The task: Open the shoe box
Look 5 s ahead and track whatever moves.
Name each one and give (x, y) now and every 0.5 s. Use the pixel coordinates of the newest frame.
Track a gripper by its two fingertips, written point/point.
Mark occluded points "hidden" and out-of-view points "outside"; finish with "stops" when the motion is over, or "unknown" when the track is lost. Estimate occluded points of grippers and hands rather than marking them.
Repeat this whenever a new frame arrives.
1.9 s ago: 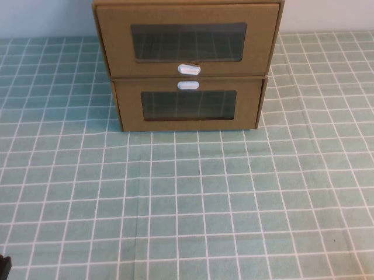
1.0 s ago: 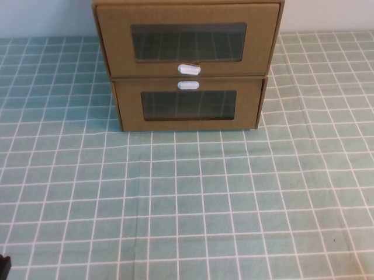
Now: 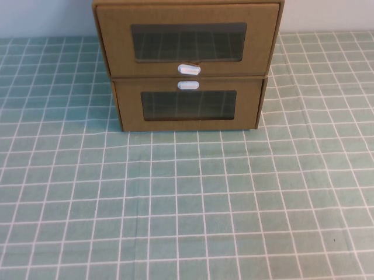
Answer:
brown cardboard shoe box drawer with window: (188, 40) (188, 40) (188, 40) (188, 41) (189, 43) (191, 46) (195, 50) stops
left gripper: outside outside outside outside outside outside (191, 0)/(188, 3) (191, 0)/(188, 4) (191, 0)/(188, 4) (189, 0)/(187, 4) (178, 0)/(173, 2)
right gripper: outside outside outside outside (237, 98)/(262, 68) (224, 100)/(246, 71) (202, 103)/(220, 76) (198, 94)/(210, 73) (195, 85)/(200, 71) (193, 79)/(197, 69) (191, 86)/(195, 78)

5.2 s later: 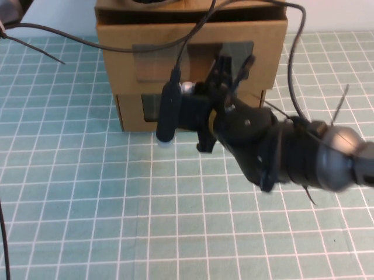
brown cardboard shoe box drawer with window: (192, 52) (195, 78) (195, 81) stops
left gripper: (171, 0)/(165, 2) (165, 0)/(159, 1) (165, 0)/(159, 1) outside outside outside outside (0, 236)/(3, 239) outside outside (1, 256)/(9, 258)
right gripper: (191, 92)/(195, 84) (193, 147)/(197, 139) (209, 150)/(223, 132) (241, 143)/(279, 100) outside outside outside outside outside outside outside

